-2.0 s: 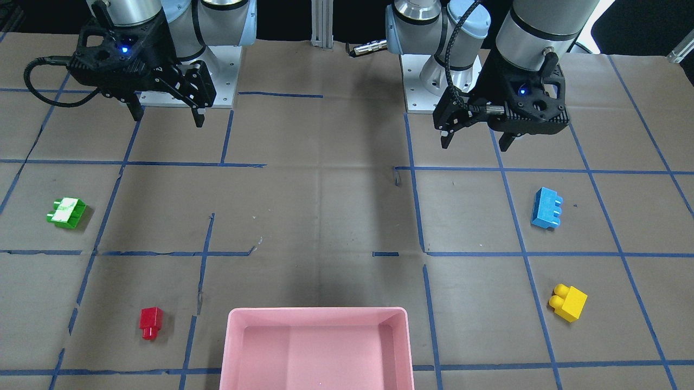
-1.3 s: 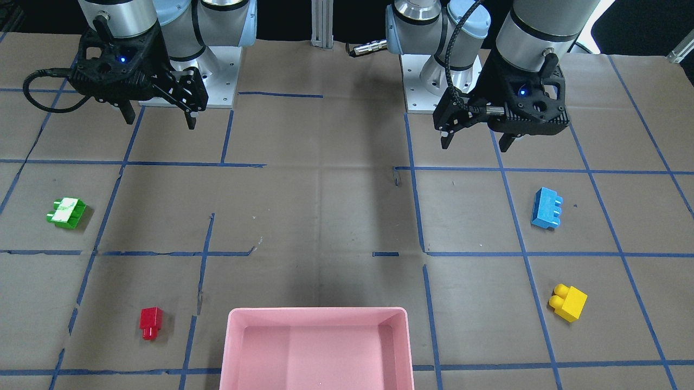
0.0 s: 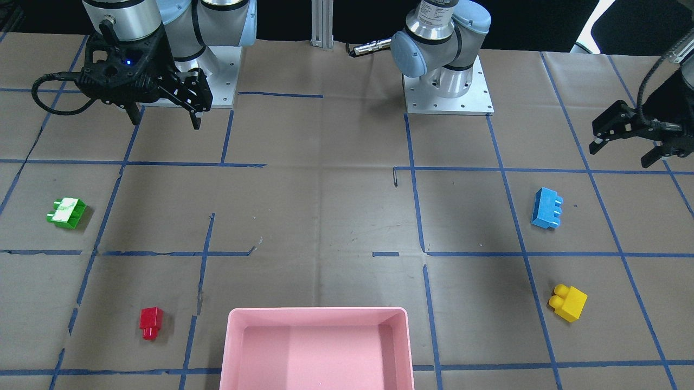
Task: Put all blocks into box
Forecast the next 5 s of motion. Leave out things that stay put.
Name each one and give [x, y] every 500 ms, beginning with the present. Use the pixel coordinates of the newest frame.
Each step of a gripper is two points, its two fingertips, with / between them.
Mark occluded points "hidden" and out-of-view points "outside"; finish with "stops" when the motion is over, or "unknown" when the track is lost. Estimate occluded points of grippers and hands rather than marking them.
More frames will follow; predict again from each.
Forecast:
blue block: [548, 208] [548, 208] [548, 208] [548, 208] [548, 210] [548, 211] [548, 212] [548, 213] [553, 218] [567, 230] [581, 242]
robot's left gripper: [645, 165]/[599, 151] [638, 176]/[595, 162] [605, 203]/[565, 190] [583, 218]/[545, 206] [569, 225]/[534, 213] [560, 222]/[526, 210] [560, 219]/[528, 207] [555, 218]/[533, 210] [565, 219]/[543, 211] [617, 216]/[590, 207] [621, 243]/[590, 238]
robot's right gripper: [196, 128]/[141, 124] [194, 129]/[139, 124] [168, 132]/[111, 129] [81, 138]/[21, 140] [48, 169]/outside [61, 186]/[15, 184] [65, 200]/[26, 197] [64, 218]/[25, 213] [83, 213]/[46, 209] [78, 208]/[42, 203] [76, 207]/[41, 201]

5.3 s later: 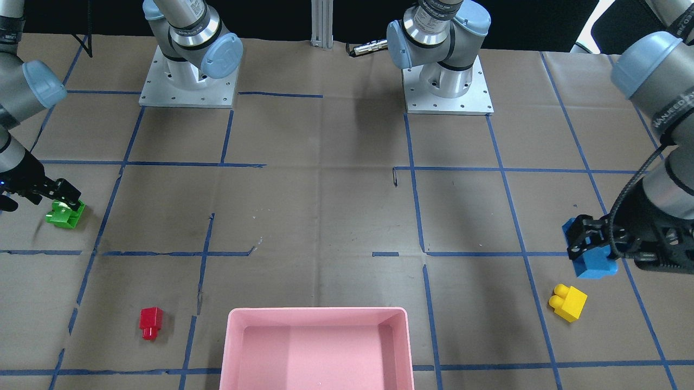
blue block: [590, 250] [453, 310] [360, 353] [355, 362] [349, 372] stops
green block: [66, 212] [65, 213] [60, 211] [48, 205] [36, 198] [46, 207] [55, 217] [138, 267] [222, 318] [305, 368] [307, 349]
robot's left gripper: [563, 277]/[530, 277] [433, 317]/[398, 323] [380, 364]/[346, 371] [381, 380]/[349, 387] [389, 377]/[338, 387] [409, 343]/[349, 351] [497, 327]/[435, 329] [645, 329]/[584, 320] [692, 313]/[637, 287] [643, 307]/[598, 279] [600, 309]/[560, 285]
robot's right gripper: [78, 208]/[42, 201] [81, 210]/[46, 205] [79, 211]/[54, 207] [70, 209]/[46, 205] [55, 196]/[29, 192] [34, 191]/[1, 188] [104, 222]/[69, 225] [227, 293]/[191, 302] [313, 353]/[278, 363] [324, 354]/[286, 364] [322, 348]/[269, 363]

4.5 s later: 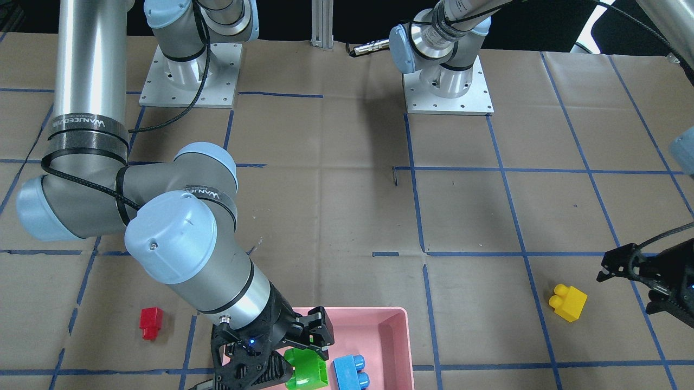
green block: [305, 368] [307, 349] [308, 342] stops
yellow block: [568, 302] [568, 302] [568, 303] [568, 304] [567, 305] [558, 318] [545, 336] [532, 355] hidden hidden hidden
red block: [151, 323] [151, 323] [151, 323] [151, 323] [151, 323] [151, 323] [151, 323] [151, 323] [152, 324] [153, 319] [150, 300]
robot's left gripper: [643, 307]/[598, 279] [600, 309]/[560, 285] [590, 312]/[551, 288] [582, 314]/[546, 291] [573, 311]/[548, 295] [591, 314]/[565, 299] [647, 320]/[613, 307] [584, 342]/[549, 339] [447, 374]/[412, 379] outside [396, 389]/outside
robot's right gripper: [324, 354]/[286, 364] [322, 348]/[269, 363] [232, 317]/[171, 326] [151, 279]/[93, 285] [159, 298]/[109, 305] [175, 311]/[130, 318] [180, 312]/[136, 318] [179, 309]/[138, 315] [173, 313]/[145, 317] [165, 314]/[148, 316] [153, 300]/[136, 302]

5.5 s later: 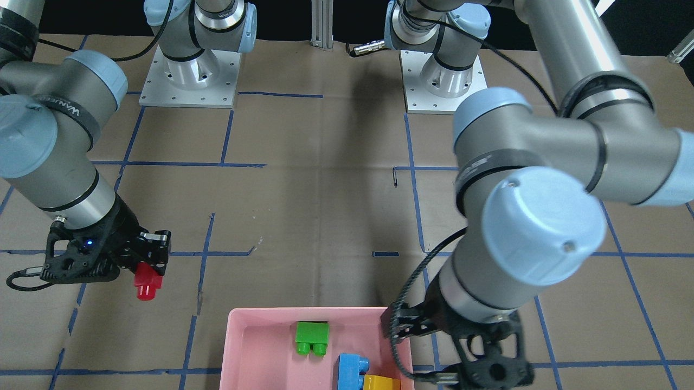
red block: [147, 281] [229, 305] [290, 328] [312, 347] [309, 371] [308, 379] stops
robot's left gripper: [455, 335]/[397, 340] [525, 250]/[468, 248] [513, 169]/[460, 166] [501, 151]/[448, 149] [494, 152]/[441, 150] [499, 153]/[445, 149] [500, 153]/[446, 149] stops
robot's right gripper: [163, 273]/[145, 275] [251, 275]/[234, 275] [305, 317]/[288, 317] [321, 332]/[296, 331] [320, 330]/[272, 330] [264, 285]/[209, 289] [222, 195]/[164, 202] [224, 132]/[170, 138] [213, 120]/[159, 124] [204, 123]/[150, 124] [205, 125]/[152, 125]

